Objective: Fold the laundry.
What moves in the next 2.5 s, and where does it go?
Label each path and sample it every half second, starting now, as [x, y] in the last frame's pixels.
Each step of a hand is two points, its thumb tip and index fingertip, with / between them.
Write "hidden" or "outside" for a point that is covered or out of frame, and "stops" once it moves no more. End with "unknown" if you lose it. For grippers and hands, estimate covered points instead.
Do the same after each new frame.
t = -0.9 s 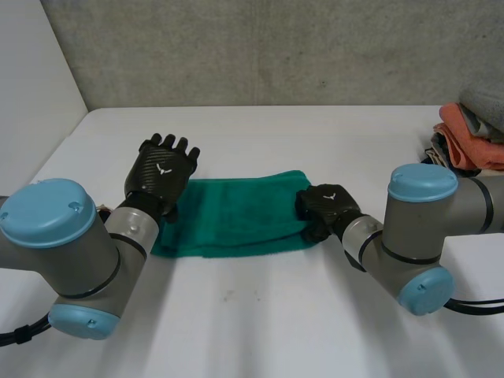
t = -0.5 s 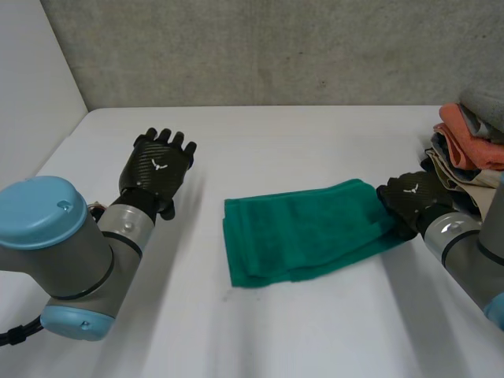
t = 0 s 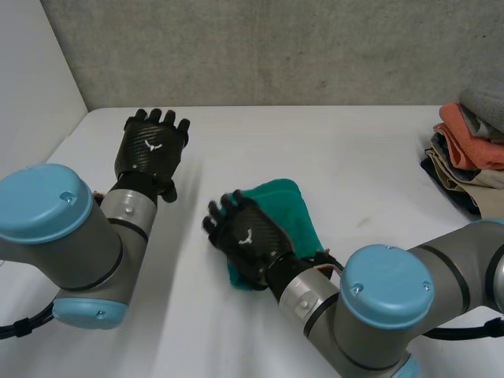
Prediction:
green towel: [277, 235] [277, 235] [275, 231] [272, 227] [269, 224] [381, 87]
left robot hand: [170, 198]/[185, 122] [245, 239]/[262, 164] [246, 231]/[275, 153] [248, 224]/[288, 142] [249, 217]/[301, 131] [244, 213]/[296, 126]
right robot hand: [252, 284]/[207, 224] [308, 242]/[293, 175] [301, 245]/[285, 189] [294, 249]/[276, 204] [287, 253]/[268, 218] [399, 78]/[383, 38]

